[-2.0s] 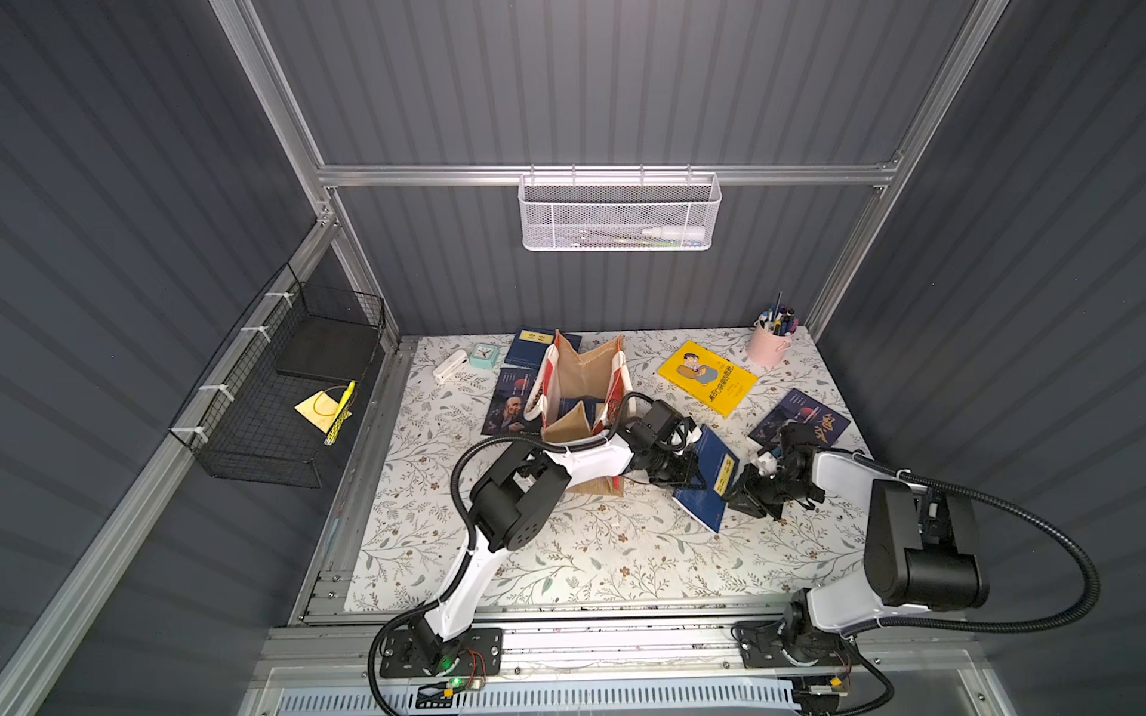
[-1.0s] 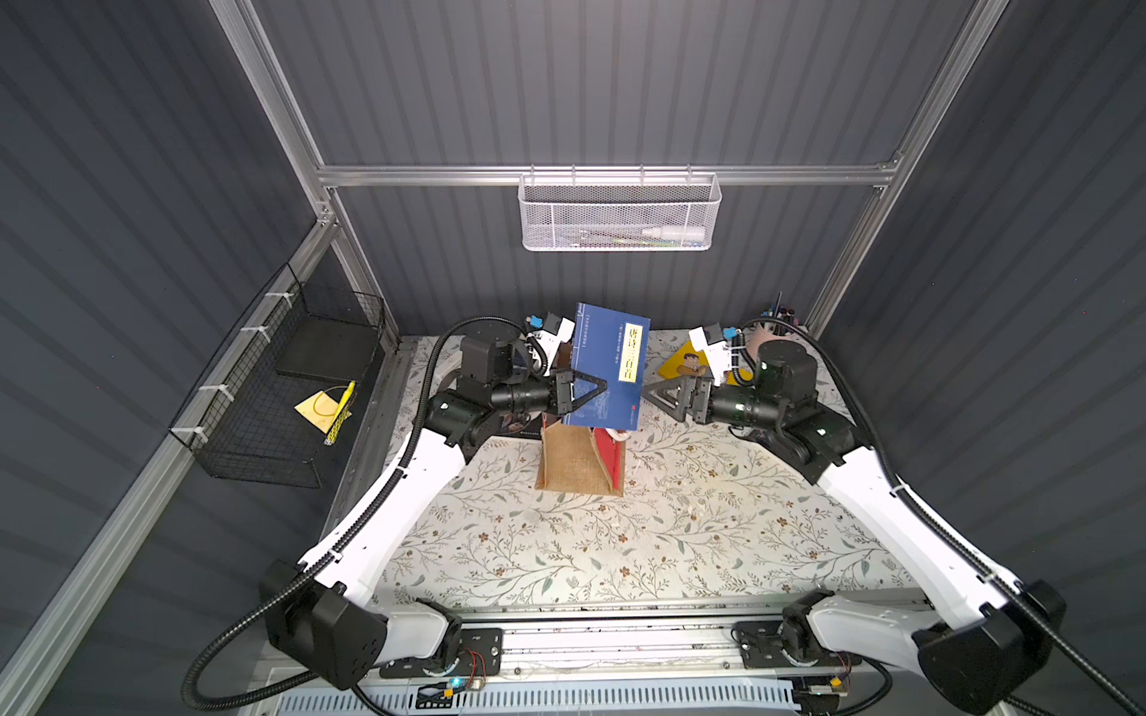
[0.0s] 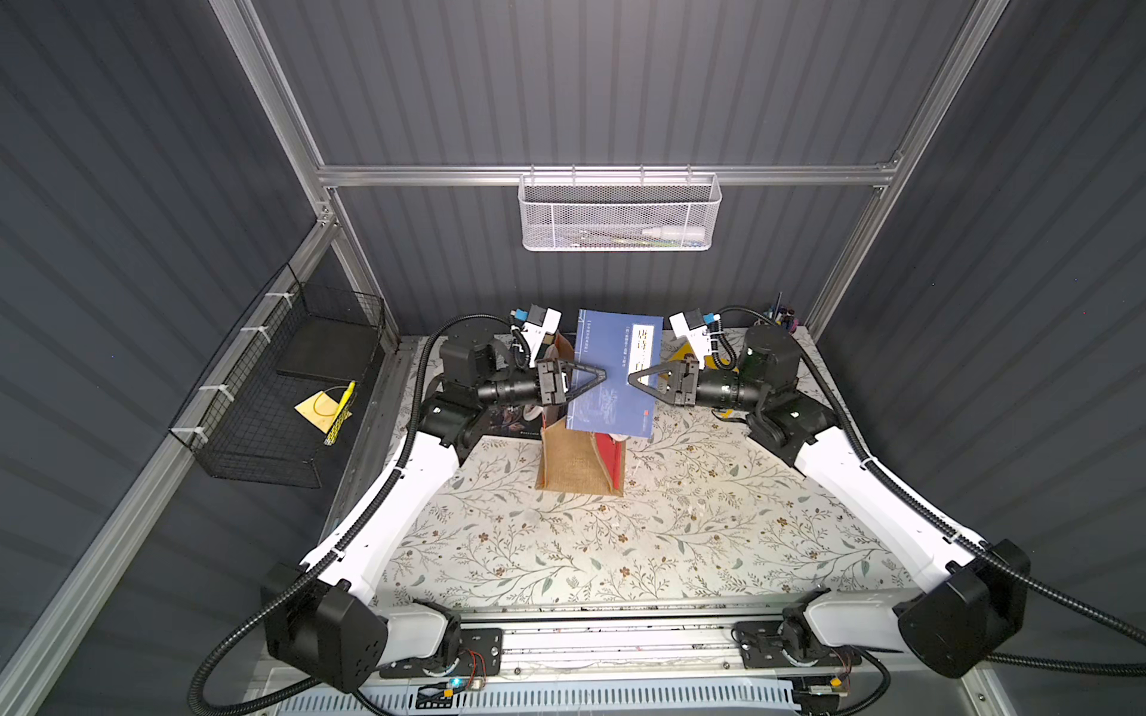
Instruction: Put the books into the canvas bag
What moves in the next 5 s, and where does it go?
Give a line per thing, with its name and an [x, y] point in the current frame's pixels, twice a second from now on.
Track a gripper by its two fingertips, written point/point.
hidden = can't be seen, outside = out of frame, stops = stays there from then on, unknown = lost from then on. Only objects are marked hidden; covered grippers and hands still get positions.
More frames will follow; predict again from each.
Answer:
blue book with yellow label: [614, 374] [609, 360] [582, 342] [574, 342] [585, 363] [586, 373] [589, 379] [585, 386] [581, 391] [592, 402] [590, 414]
left gripper: [607, 372]/[603, 378] [596, 354]/[593, 360] [573, 339]/[569, 344] [568, 339]/[564, 344] [583, 358]/[579, 364] [584, 368]/[580, 374] [586, 372]/[582, 378] [581, 377]/[576, 383] [580, 384]/[574, 390] [594, 396]/[587, 401] [592, 409]/[585, 413]
right gripper: [628, 376]/[630, 381] [614, 360]/[616, 365] [612, 373]/[615, 381] [610, 384]/[613, 393] [609, 386]/[613, 395] [611, 388]/[615, 396] [614, 398]/[617, 404] [617, 401]/[620, 406] [621, 403]/[624, 408] stops

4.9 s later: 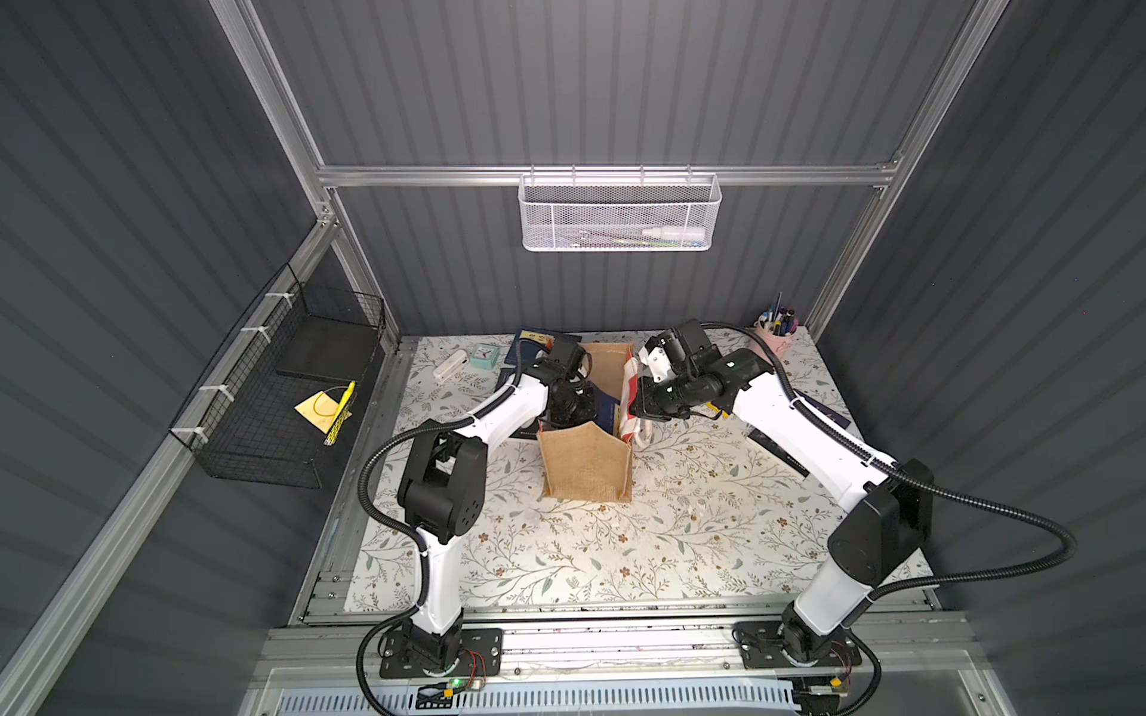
blue book with yellow label: [591, 413] [588, 417] [585, 421] hidden [585, 421] hidden hidden hidden hidden hidden [573, 435]
yellow illustrated book: [707, 378] [707, 378] [707, 378] [707, 378] [707, 378] [708, 379] [709, 379] [698, 382] [688, 387] [689, 423] [709, 473]
tan and red canvas bag: [589, 424] [589, 424] [589, 424] [589, 424] [589, 424] [587, 423] [586, 423] [581, 421] [579, 422] [574, 430] [571, 442]
left gripper: [591, 412]/[584, 415] [596, 397]/[588, 405] [601, 390]/[592, 401] [603, 400]/[595, 409] [607, 369]/[603, 387] [643, 381]/[639, 398] [679, 393]/[674, 410] [675, 392]/[667, 408] [672, 393]/[664, 407] [676, 423]/[667, 435] [698, 471]/[691, 487]
right gripper: [628, 406]/[632, 412] [625, 401]/[629, 407] [627, 395]/[631, 401] [649, 380]/[654, 390] [678, 366]/[682, 378] [694, 360]/[697, 373] [709, 355]/[713, 367] [705, 369]/[709, 381] [695, 388]/[699, 401] [695, 434]/[696, 448] [714, 469]/[711, 485]

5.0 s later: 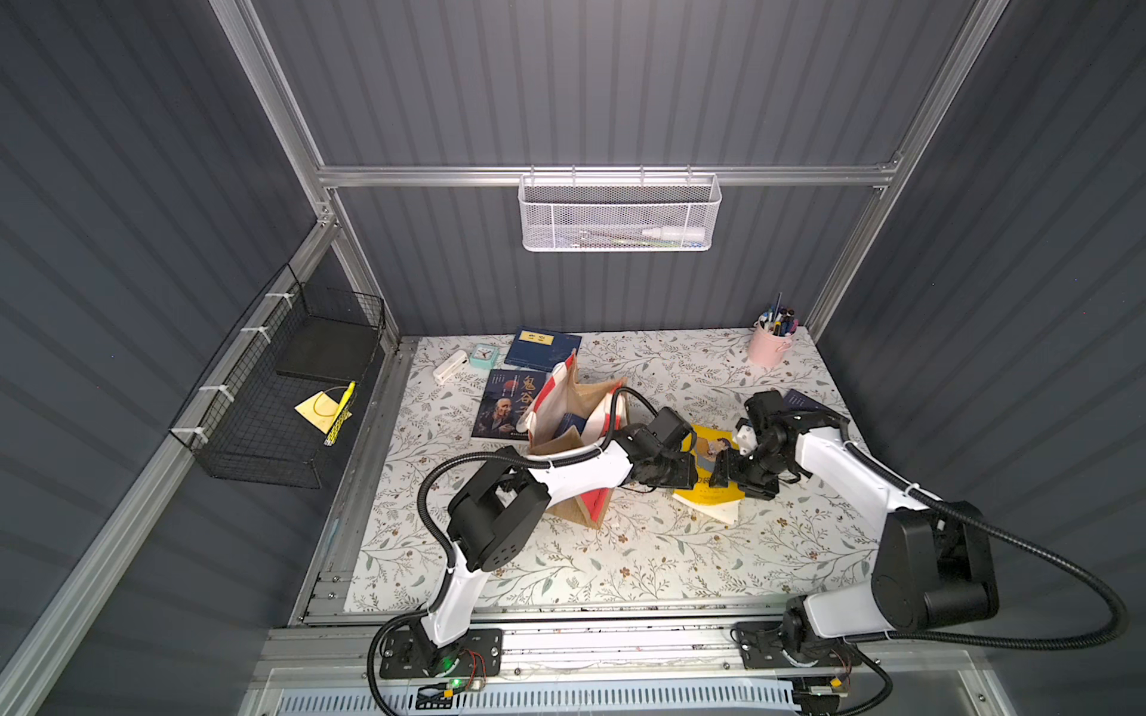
yellow illustrated book: [709, 473] [709, 473] [709, 473] [709, 472] [709, 470] [710, 462] [708, 444] [678, 423] [664, 416] [665, 411] [663, 401]
left gripper: [698, 471]/[691, 487] [702, 447]/[695, 473] [707, 455]/[702, 478] [694, 454]/[692, 470] [690, 452]/[687, 460] [695, 449]/[691, 456] [704, 444]/[699, 451] [678, 434]/[673, 441] [666, 430]/[662, 436] [667, 427]/[663, 433] [660, 417]/[657, 423]
right gripper: [714, 469]/[711, 485] [732, 456]/[727, 473] [732, 456]/[727, 471] [729, 468]/[724, 480] [735, 473]/[731, 483] [734, 468]/[732, 477] [729, 452]/[732, 461] [703, 446]/[709, 454] [684, 426]/[689, 433] [682, 410]/[685, 417] [681, 405]/[684, 413]

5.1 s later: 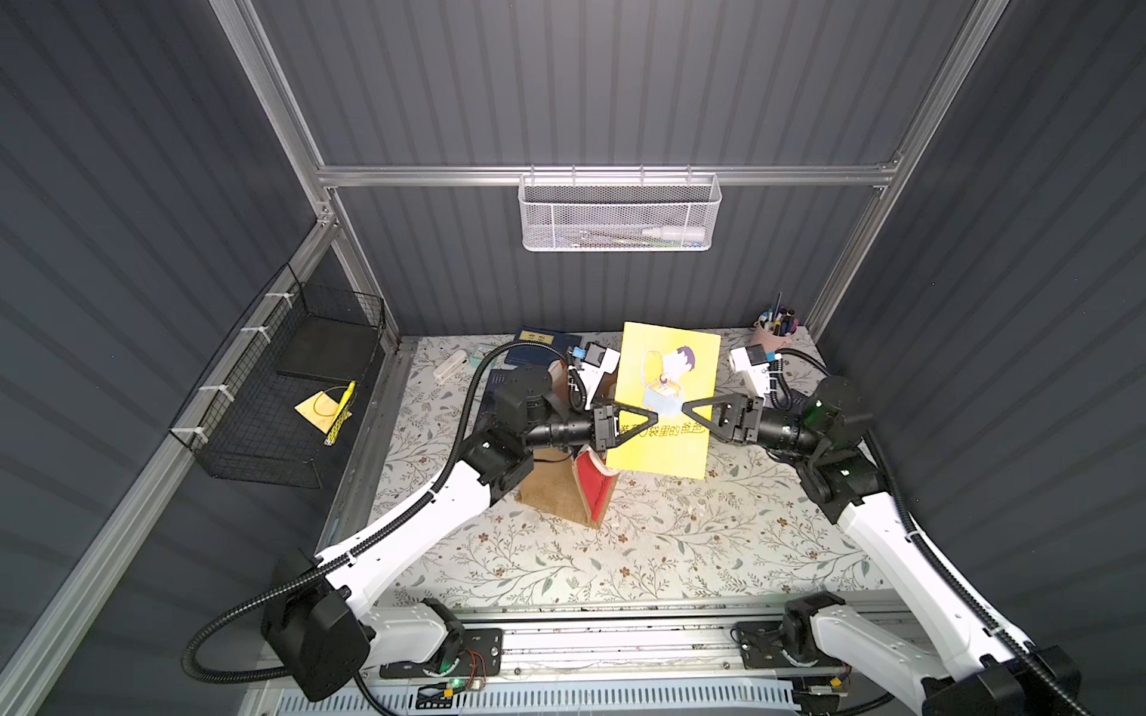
blue book with yellow label: hidden [578, 437] [578, 437] [578, 437] [578, 437] [578, 437] [578, 437] [591, 442] [607, 453] [615, 460] [617, 460]
yellow illustrated book: [663, 399] [663, 399] [659, 392] [647, 402] [562, 404] [507, 411] [502, 411] [524, 388] [573, 382] [608, 395] [606, 408]
tan and red canvas bag: [571, 442] [571, 442] [571, 442] [571, 442] [571, 442] [571, 442] [571, 442] [584, 445] [600, 453] stops
left gripper: [659, 415]/[655, 421] [634, 387]/[630, 394] [632, 378]/[628, 385] [622, 391]/[618, 397] [545, 403]/[541, 411] [493, 413]/[491, 422] [487, 413]/[486, 422] [509, 390]/[506, 399] [560, 380]/[556, 388] [598, 390]/[592, 397] [597, 402]/[591, 409]
right gripper: [680, 405]/[684, 412] [682, 401]/[686, 408] [679, 394]/[682, 401] [667, 391]/[669, 398] [628, 406]/[633, 414] [603, 417]/[610, 427] [601, 425]/[607, 434] [625, 432]/[630, 438] [651, 439]/[654, 444] [661, 444]/[665, 449] [662, 444]/[666, 449]

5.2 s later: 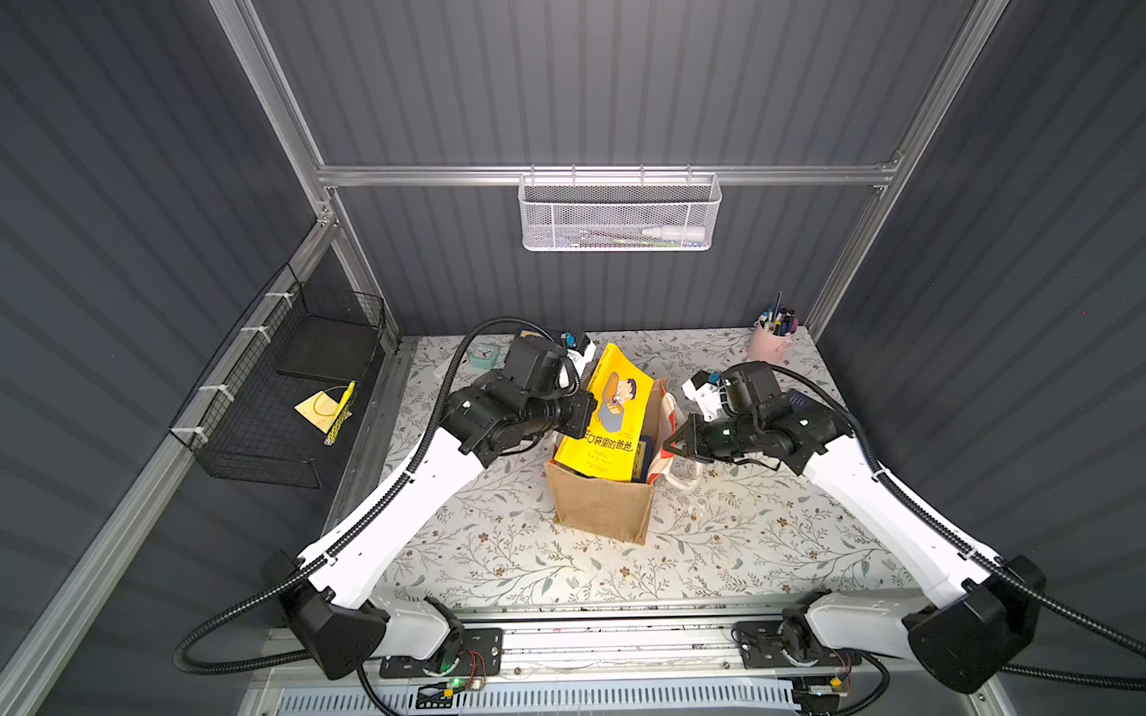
yellow illustrated book: [605, 413] [610, 424] [603, 432] [609, 436] [627, 438] [617, 442] stops
left gripper: [596, 406]/[591, 413] [605, 416]/[599, 424] [608, 423]/[601, 429] [617, 426]/[609, 432] [631, 428]/[624, 435] [608, 429]/[601, 443] [602, 399]/[596, 421] [601, 393]/[597, 417] [653, 382]/[644, 410] [735, 420]/[718, 450] [753, 454]/[736, 482]
right gripper: [663, 444]/[666, 449] [661, 444]/[665, 449] [660, 445]/[663, 450] [658, 446]/[661, 451] [656, 446]/[659, 451] [653, 439]/[657, 445] [653, 428]/[657, 435] [646, 403]/[651, 412] [695, 380]/[702, 391] [746, 406]/[752, 420] [756, 405]/[764, 416]

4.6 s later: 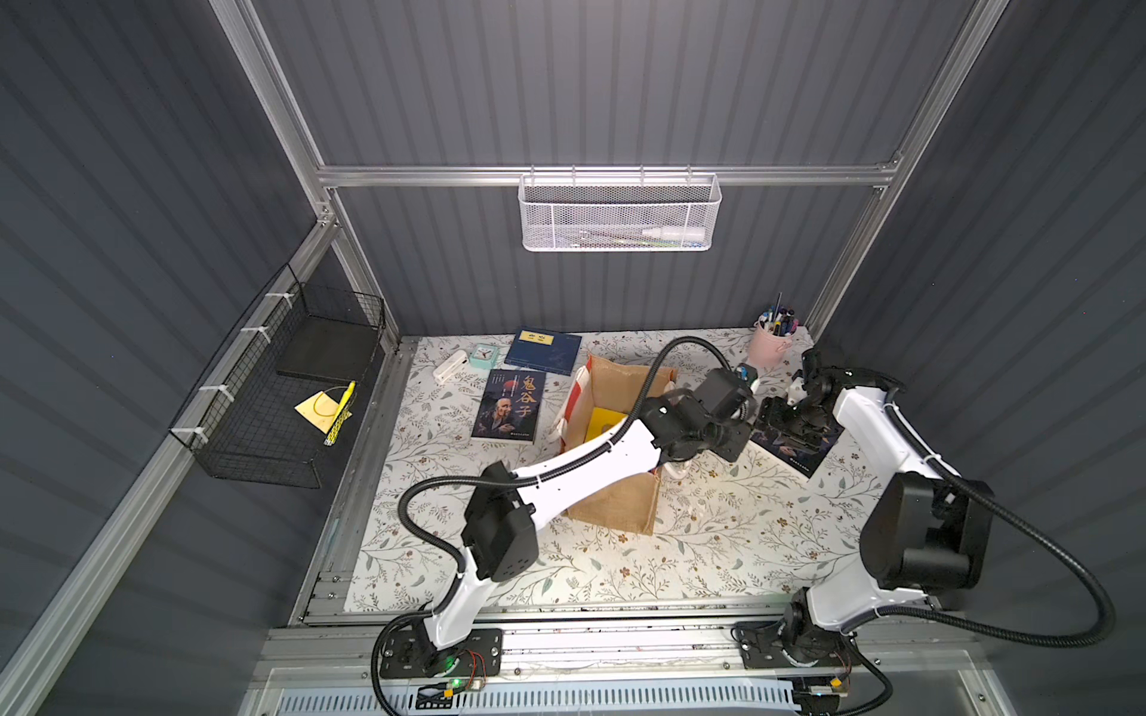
dark book with portrait cover: [799, 430] [797, 431] [780, 449] [758, 468] [746, 474] [746, 473] [744, 468] [742, 462] [740, 462] [733, 438] [689, 401]
left gripper: [752, 430]/[734, 460] [754, 460]/[736, 487] [739, 463]/[720, 490] [722, 465]/[704, 492] [713, 459]/[699, 486] [717, 449]/[707, 473] [729, 446]/[721, 460] [737, 448]/[729, 457] [731, 453]/[725, 461] [719, 439]/[713, 447] [675, 420]/[668, 429]
right gripper: [756, 413]/[761, 428] [756, 403]/[765, 413] [755, 430]/[768, 439] [739, 455]/[755, 465] [749, 461]/[758, 475] [770, 468]/[773, 482] [767, 477]/[771, 489] [760, 478]/[764, 488] [755, 482]/[759, 493] [743, 462]/[750, 473] [708, 421]/[716, 431]

